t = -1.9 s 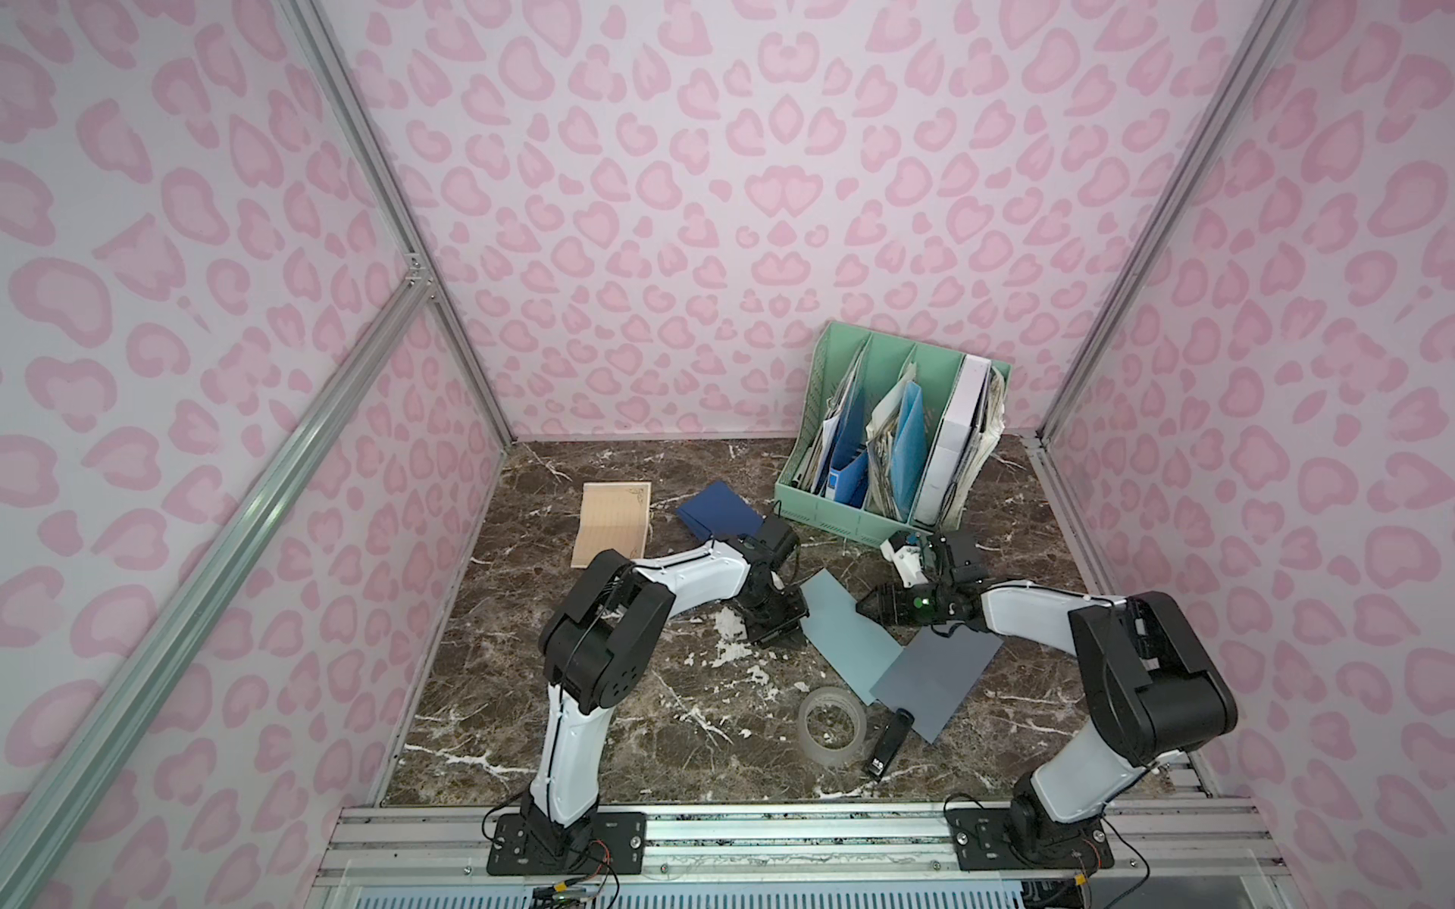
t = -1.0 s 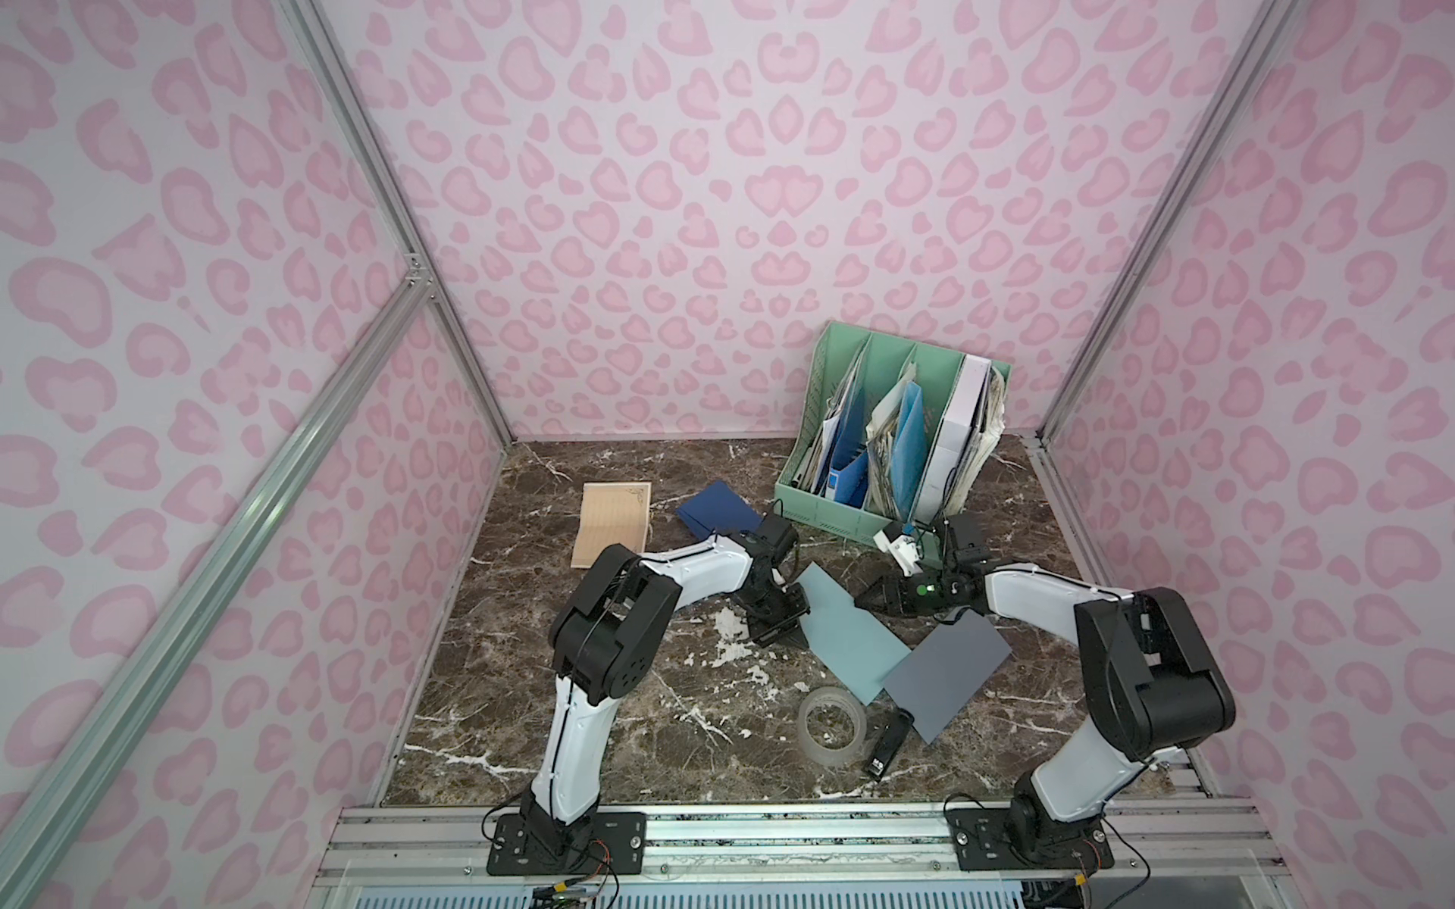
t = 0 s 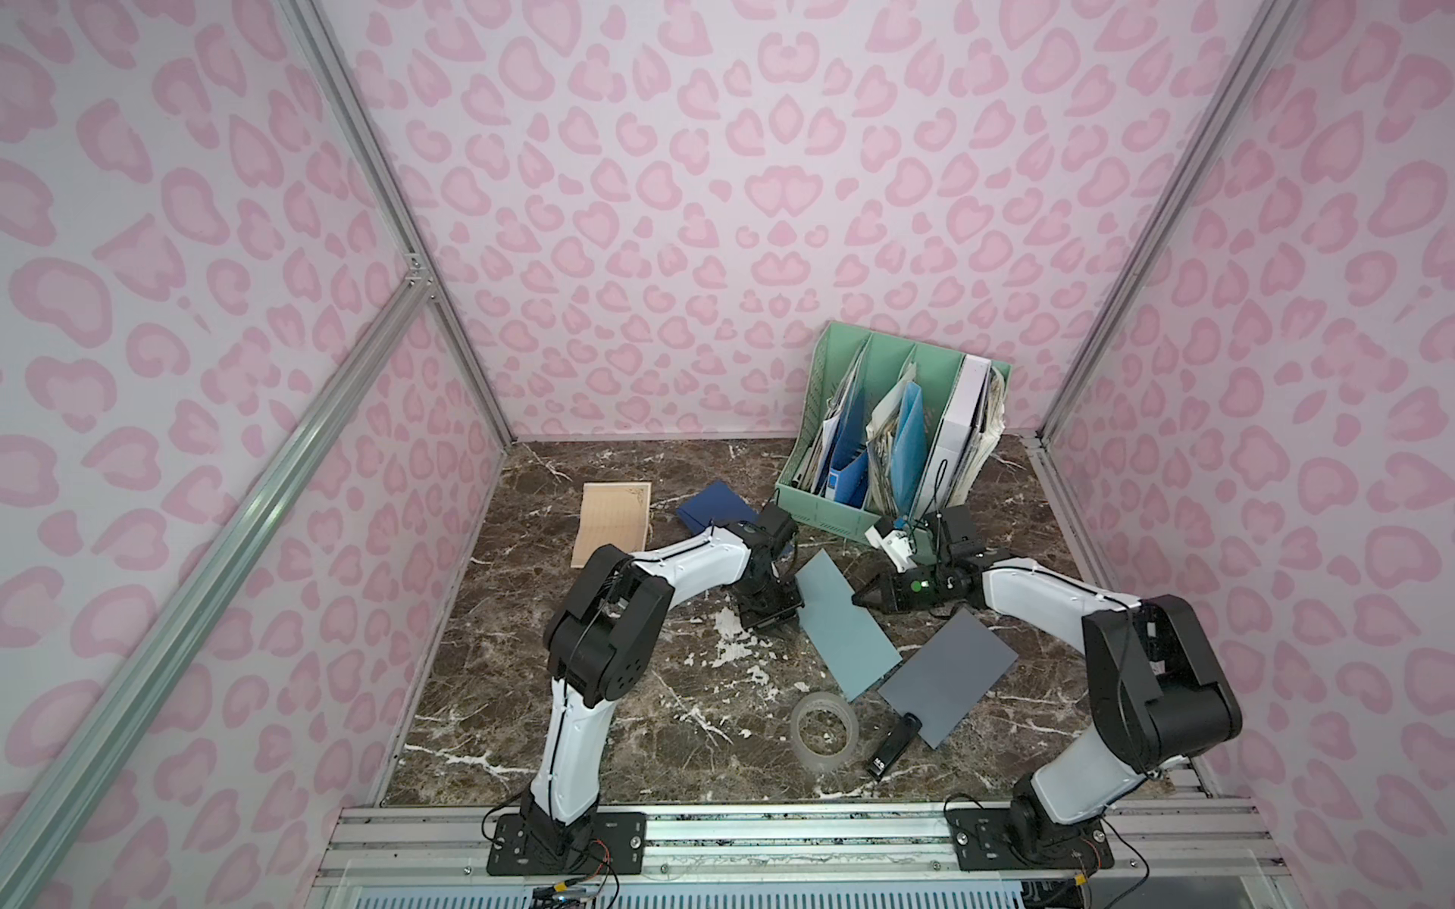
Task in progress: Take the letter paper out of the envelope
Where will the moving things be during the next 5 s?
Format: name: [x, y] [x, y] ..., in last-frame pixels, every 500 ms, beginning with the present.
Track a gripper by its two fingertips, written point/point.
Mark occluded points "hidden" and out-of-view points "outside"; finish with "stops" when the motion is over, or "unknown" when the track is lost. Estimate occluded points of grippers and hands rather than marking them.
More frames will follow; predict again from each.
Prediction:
light blue envelope: [846, 625] [812, 572] [798, 542] [805, 544] [800, 545] [799, 542] [781, 514] [764, 483] [780, 486] [787, 481] [797, 468]
robot's left gripper: [787, 635]/[799, 630] [741, 539]/[768, 515] [695, 529]/[722, 478] [710, 540]/[733, 493] [734, 522]/[741, 506] [752, 507]/[752, 506] [732, 445]/[732, 445] [733, 430]/[734, 430] [767, 435]/[769, 436] [777, 430]/[778, 431] [783, 420]/[785, 421]
robot's right gripper: [853, 600]/[854, 600] [839, 543]/[840, 542] [819, 565]/[819, 564] [795, 569]/[796, 567] [795, 564]/[795, 563] [798, 557]/[798, 556] [817, 503]/[855, 470] [854, 426]/[878, 439] [812, 467]/[826, 501] [805, 482]/[816, 522] [799, 500]/[803, 523]

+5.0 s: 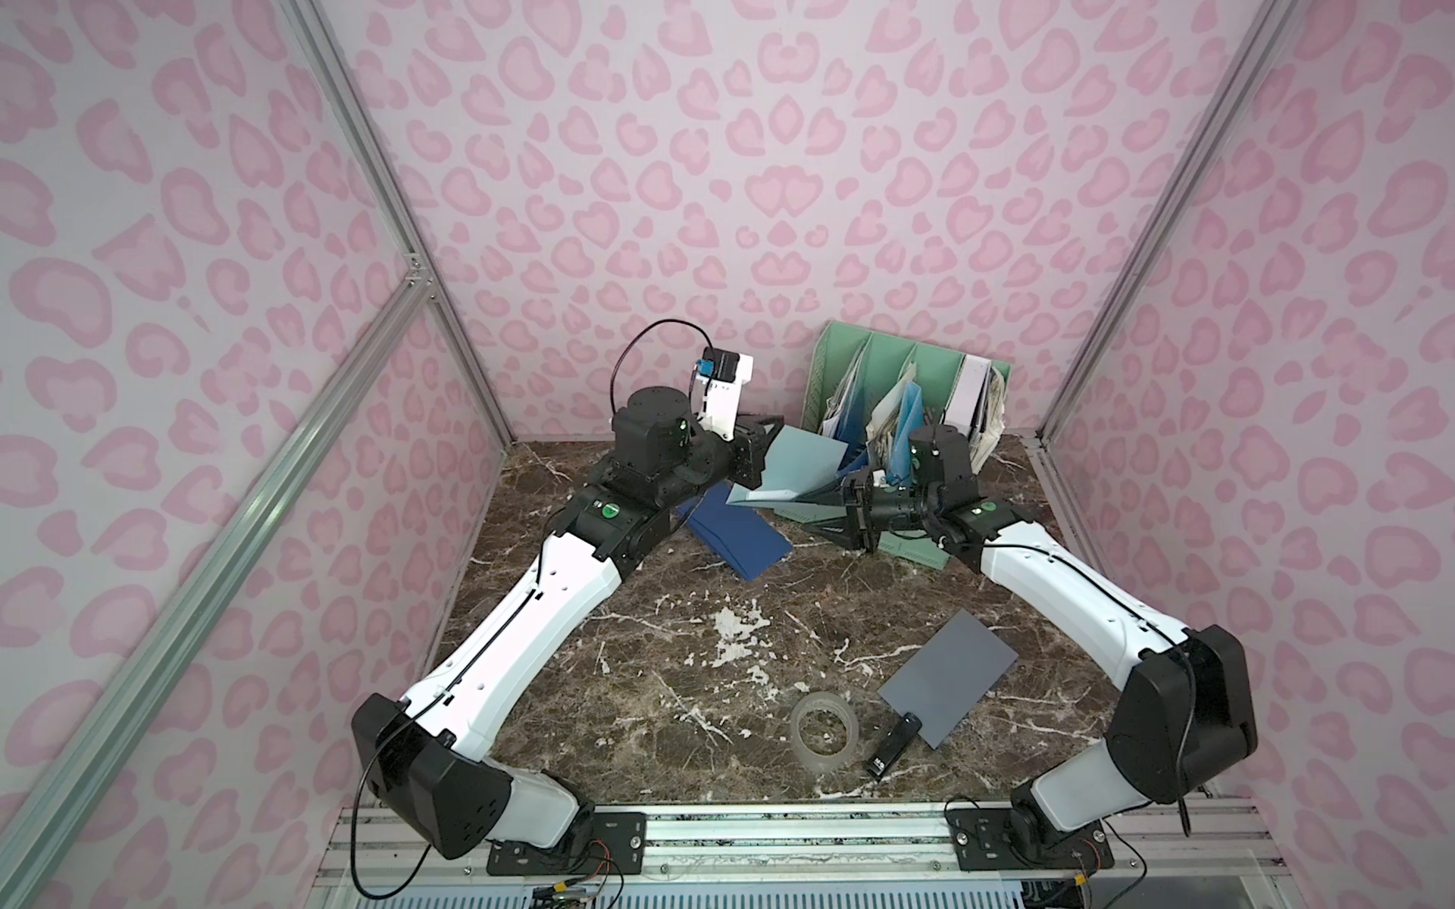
light blue envelope: [796, 470] [814, 438] [825, 461] [831, 480] [834, 481] [834, 478] [832, 481] [832, 489] stops
robot's left gripper: [782, 421]/[784, 421] [763, 415]/[789, 417] [748, 455]/[788, 450] [753, 486]/[793, 479] [797, 473]/[811, 461] [813, 462]/[815, 460] [820, 466]/[821, 466] [819, 476]/[820, 476] [817, 480]/[817, 480] [816, 481]/[816, 480] [772, 487]/[798, 473]
robot's right gripper: [799, 499]/[803, 524] [836, 466]/[837, 469] [871, 465]/[872, 466] [870, 480]/[871, 480] [881, 479]/[882, 479] [890, 474]/[890, 474] [891, 453]/[892, 459] [890, 427]/[892, 437] [880, 456]/[883, 463] [885, 465]/[885, 465] [893, 454]/[894, 455]

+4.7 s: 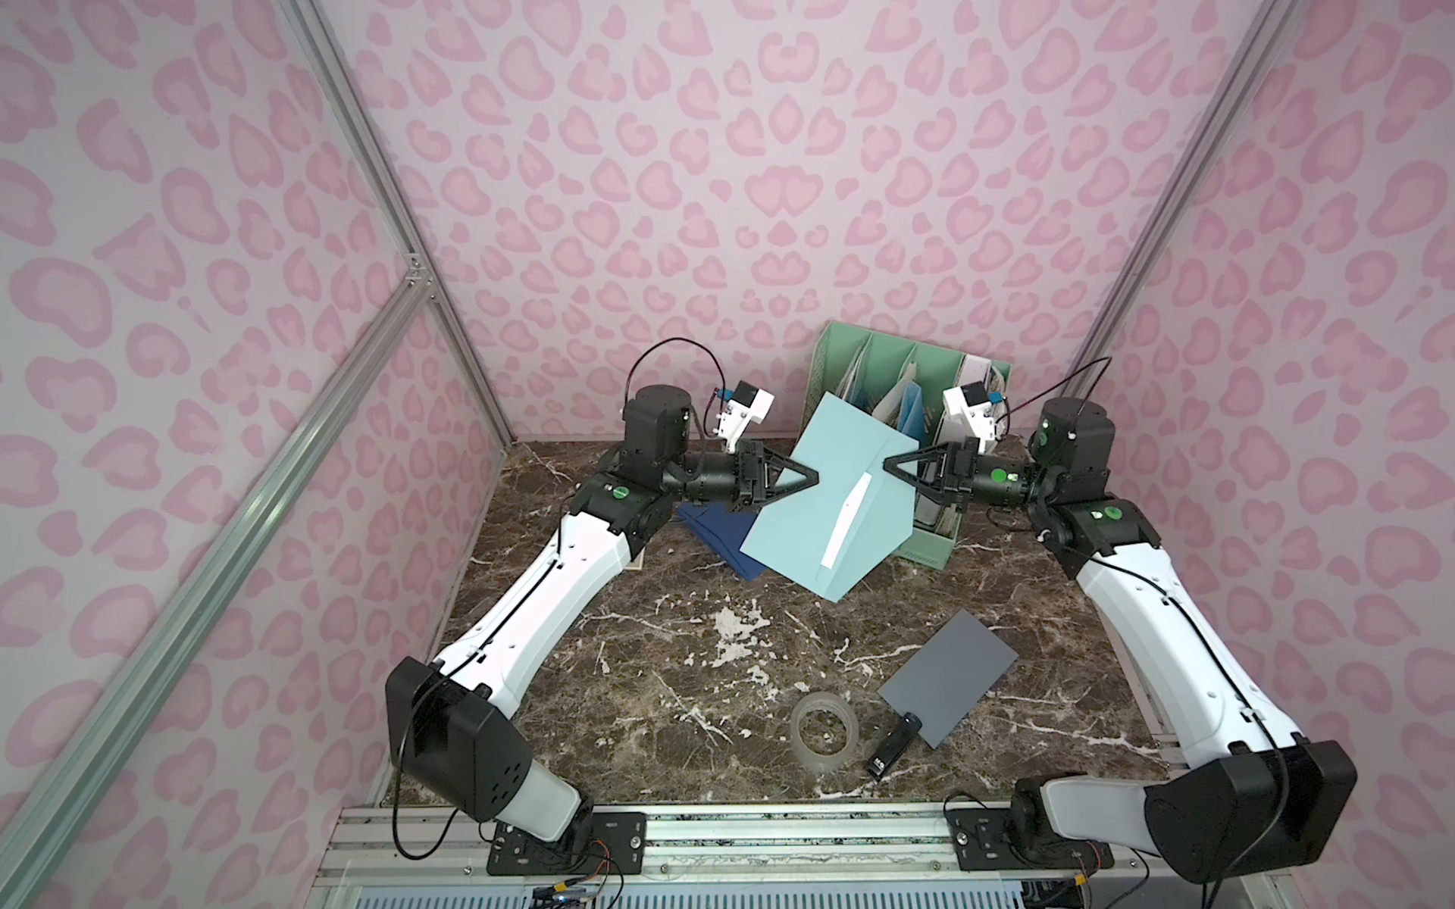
light blue envelope: [832, 498] [830, 495] [828, 492] [826, 498] [829, 509] [835, 518] [834, 517] [828, 519] [833, 529] [840, 542] [845, 551]
robot's left gripper: [814, 482]/[818, 479] [762, 480]/[788, 478] [804, 494]/[835, 511] [809, 493]/[833, 510] [822, 507]/[839, 521] [829, 514]/[837, 523] [837, 514]/[838, 516] [839, 512]/[842, 515] [825, 513]/[844, 528] [838, 526]/[850, 537] [843, 519]/[858, 530]
robot's right gripper: [886, 464]/[886, 464] [901, 457]/[901, 458] [868, 454]/[869, 455] [863, 459]/[864, 460] [858, 465]/[859, 466] [862, 463]/[863, 464] [865, 466]/[866, 467] [867, 472]/[868, 474] [866, 471]/[867, 472] [869, 482]/[870, 483] [880, 497]/[880, 499]

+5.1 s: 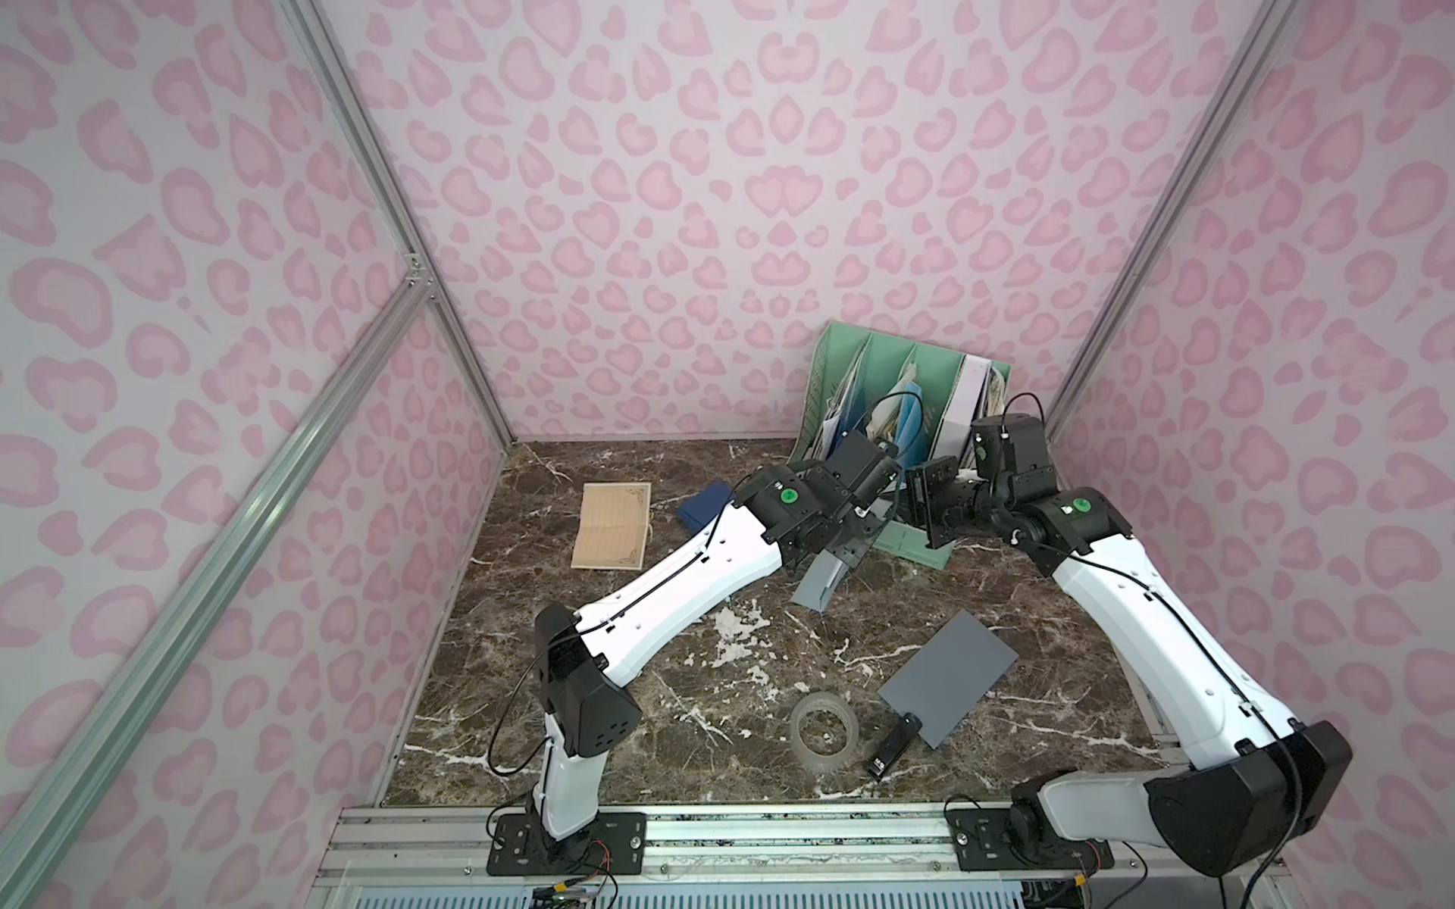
light blue envelope: [843, 550] [852, 558] [853, 552] [848, 542] [851, 556] [853, 553] [860, 572] [861, 629] [856, 629] [852, 625] [848, 613]
robot's left gripper: [842, 519]/[858, 529] [842, 538]/[854, 546] [839, 543]/[856, 553] [754, 528]/[796, 524] [791, 510]/[813, 496] [787, 474]/[803, 455] [822, 502]/[843, 500] [805, 587]/[829, 588] [838, 612]/[866, 623] [828, 590]/[859, 605] [842, 597]/[871, 616]
robot's right gripper: [881, 496]/[881, 497] [877, 499]/[877, 500] [884, 499]/[885, 500] [889, 494]/[890, 495] [885, 511]/[885, 512] [891, 514]/[891, 515] [896, 503]/[897, 504] [887, 587]/[888, 588] [893, 599]/[894, 600] [900, 594]/[901, 595] [891, 581]/[892, 582]

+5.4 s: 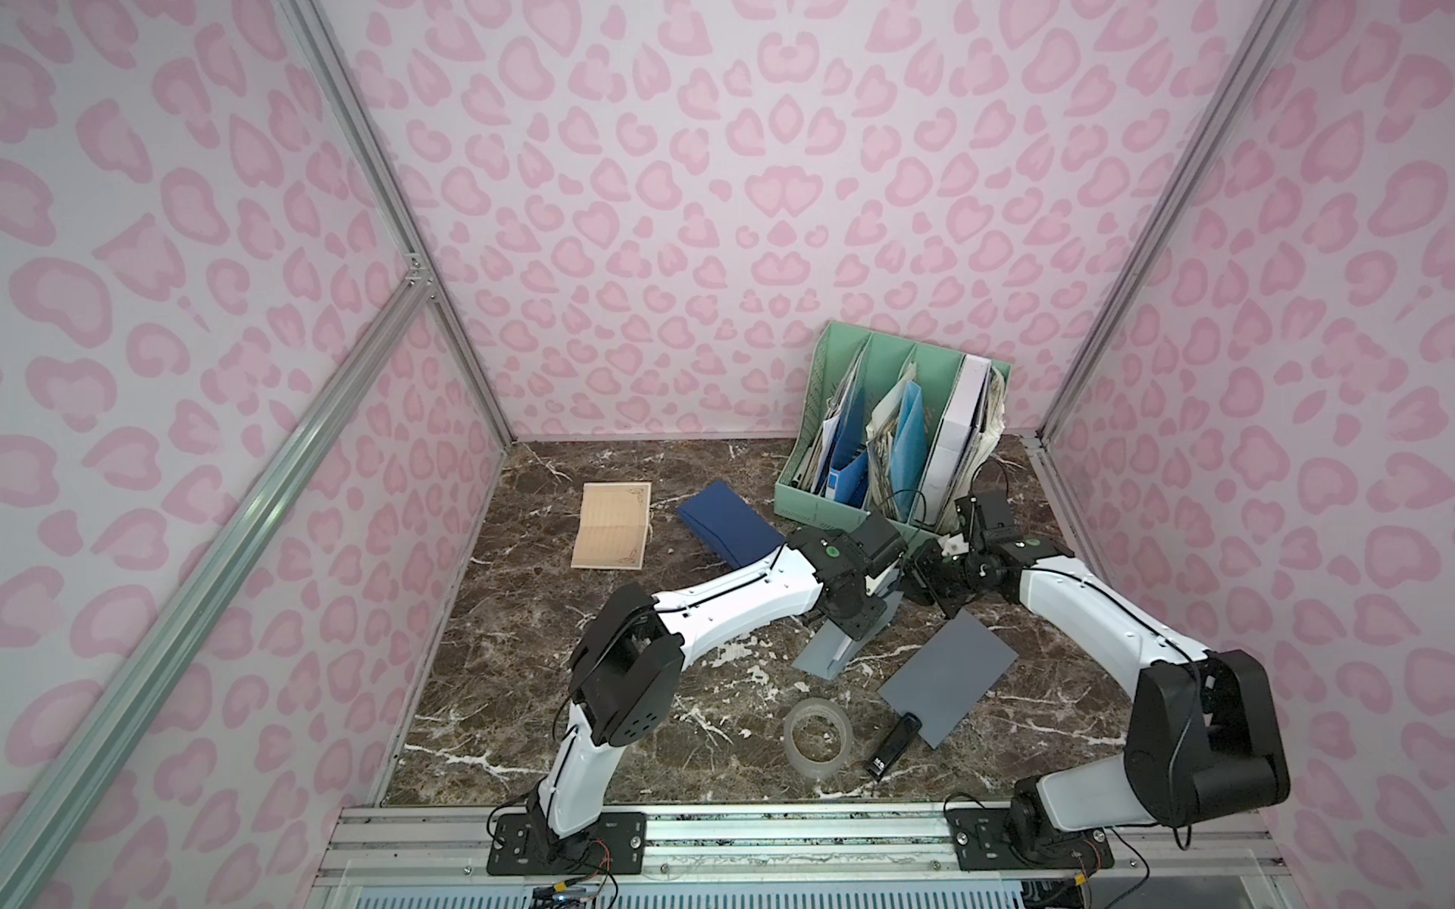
robot's left gripper: [843, 605]/[867, 625] [853, 611]/[867, 623] [857, 620]/[869, 631] [857, 623]/[870, 635] [853, 635]/[859, 641] [855, 629]/[856, 630] [866, 628]/[866, 629] [868, 629]/[881, 642] [868, 627]/[882, 641] [828, 620]/[845, 634] [840, 635]/[846, 641]
robot's right gripper: [890, 586]/[890, 588] [892, 586]/[893, 587] [894, 592]/[895, 593] [900, 602]/[901, 603] [902, 609]/[903, 610] [899, 612]/[900, 614] [896, 608]/[897, 609] [903, 618]/[904, 619] [907, 613]/[908, 615] [896, 597]/[897, 598] [894, 596]/[895, 597]

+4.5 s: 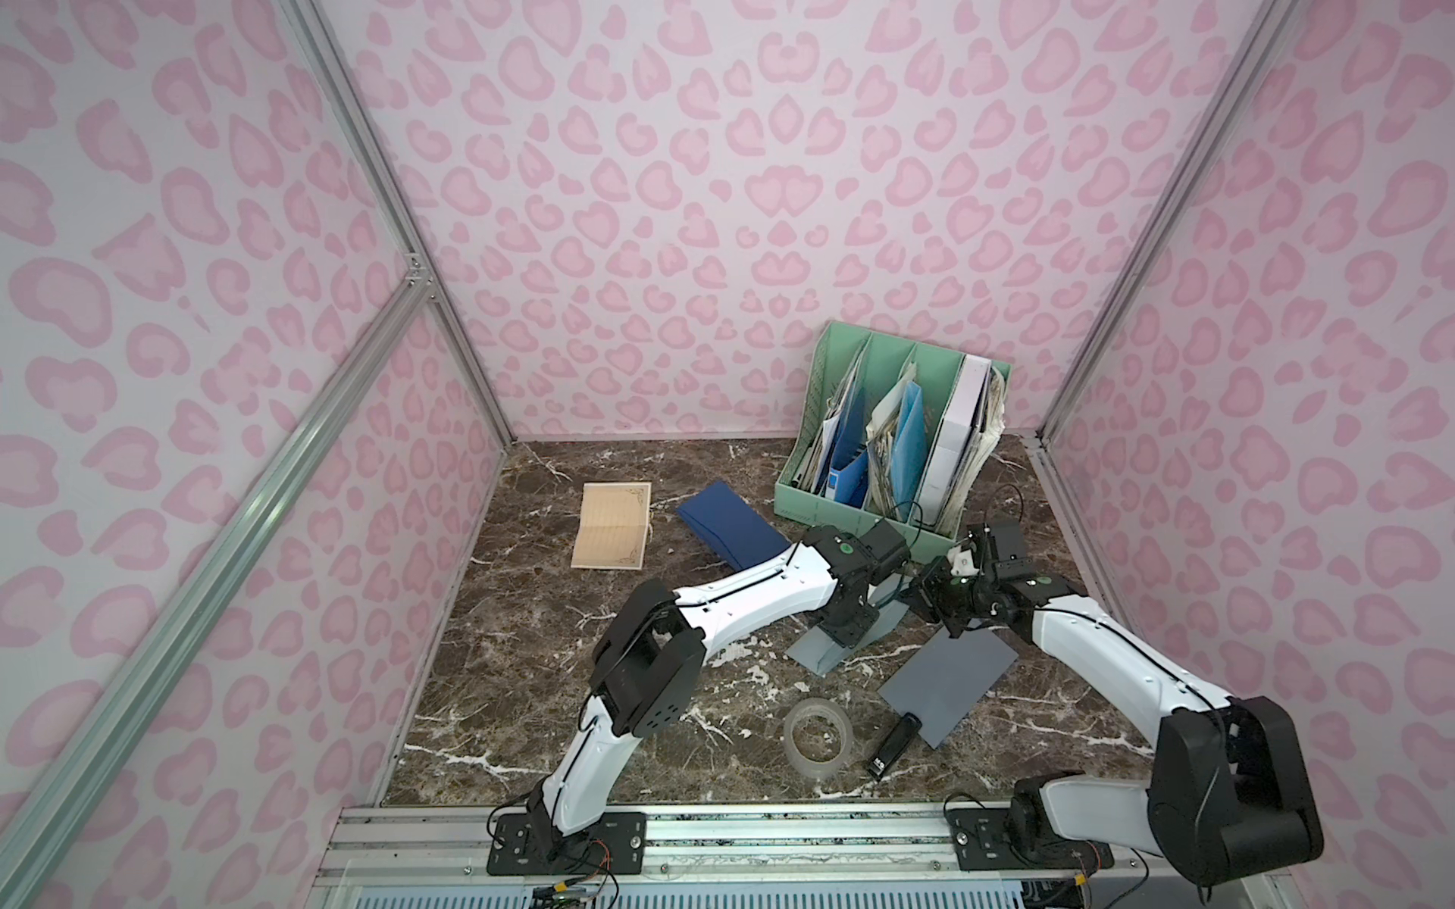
robot's left gripper: [828, 620]/[845, 634] [840, 635]/[846, 641] [842, 631]/[844, 632] [855, 627]/[856, 628] [851, 636]/[858, 642] [851, 637]/[852, 639] [857, 633]/[858, 634] [857, 630]/[863, 637] stops

